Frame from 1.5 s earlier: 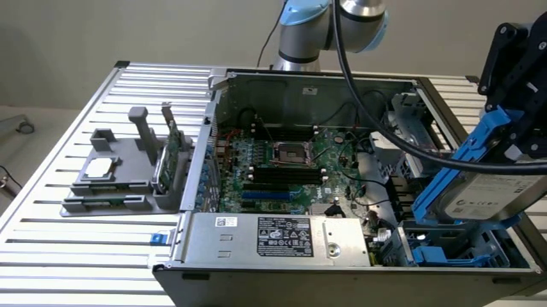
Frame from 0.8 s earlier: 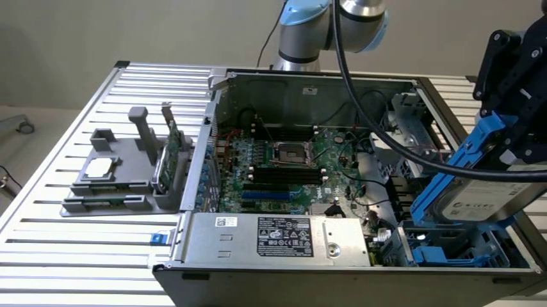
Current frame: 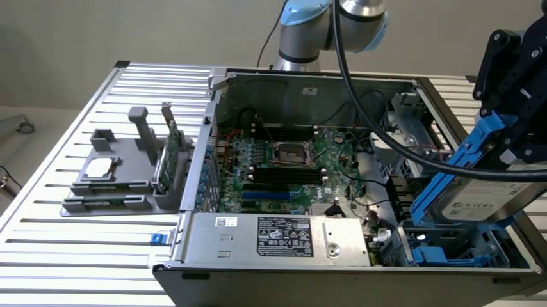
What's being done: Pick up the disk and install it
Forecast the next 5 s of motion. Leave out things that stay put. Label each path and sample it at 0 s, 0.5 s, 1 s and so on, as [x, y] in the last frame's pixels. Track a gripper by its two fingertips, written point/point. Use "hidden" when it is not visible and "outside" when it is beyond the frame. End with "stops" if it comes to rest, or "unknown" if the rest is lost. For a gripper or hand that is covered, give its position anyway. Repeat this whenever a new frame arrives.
hard disk in blue caddy: [501, 175] [500, 176] [499, 177] [498, 178] [497, 179] [497, 181] [496, 183] [496, 185] [496, 187] [497, 190] [496, 192]
gripper: [473, 153]/[485, 172] [473, 153]/[485, 172] [473, 153]/[485, 172] [471, 155]/[483, 174] [471, 159]/[483, 177] [472, 160]/[484, 178] [470, 163]/[481, 181] [468, 165]/[479, 183] [469, 167]/[480, 186] [470, 171]/[481, 190] [469, 173]/[480, 192]

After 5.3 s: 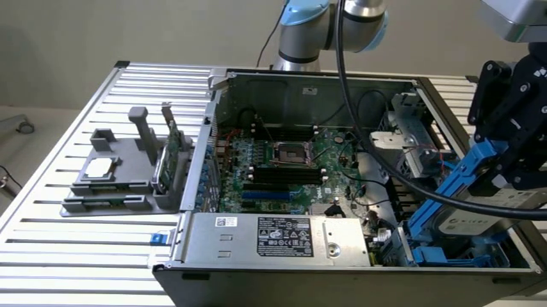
hard disk in blue caddy: [495, 193] [493, 194] [492, 195] [491, 197] [489, 198] [488, 199] [487, 200] [486, 202] stops
gripper: [468, 174]/[479, 192] [466, 175]/[477, 194] [464, 177]/[475, 195] [463, 178]/[473, 197] [461, 180]/[472, 198] [460, 181]/[470, 200] [458, 183]/[468, 201] [456, 184]/[466, 203] [455, 185]/[465, 203] stops

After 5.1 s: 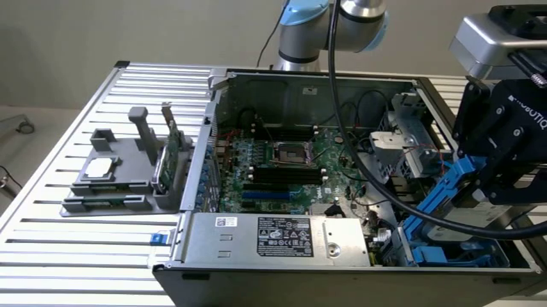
hard disk in blue caddy: [483, 204] [482, 204] [467, 219] [441, 243] stops

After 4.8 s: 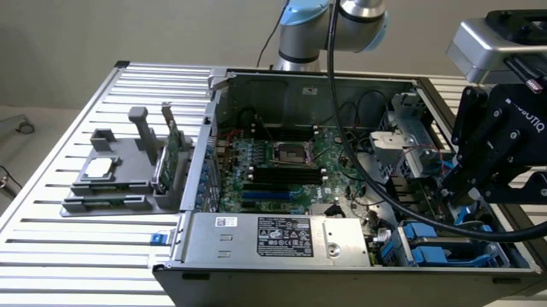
gripper: [451, 188]/[459, 203] [451, 188]/[458, 202] [451, 187]/[456, 201] [451, 186]/[455, 200] [451, 185]/[453, 199] [451, 185]/[452, 199] [450, 186]/[449, 199] [449, 186]/[447, 199] [448, 187]/[445, 199] stops

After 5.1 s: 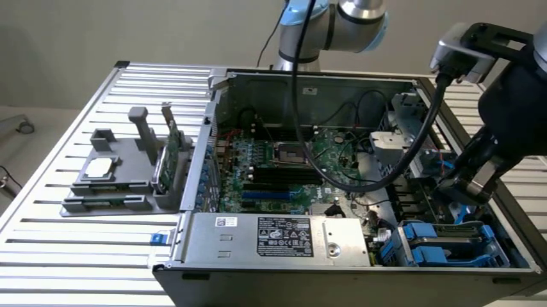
gripper: [447, 188]/[441, 199] [447, 189]/[439, 199] [447, 189]/[439, 198] [448, 189]/[439, 197] [450, 188]/[440, 197] [453, 188]/[443, 196] [457, 188]/[447, 196] [461, 188]/[451, 196] [465, 188]/[455, 196] stops

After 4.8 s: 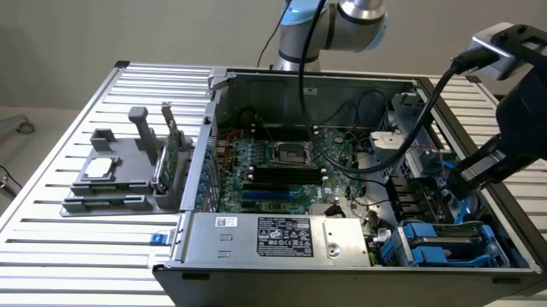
gripper: [468, 187]/[457, 193] [468, 185]/[456, 190] [467, 183]/[455, 188] [469, 186]/[456, 190] [473, 188]/[459, 192] [477, 191]/[464, 195] [479, 193]/[465, 197] [482, 196]/[467, 199] stops

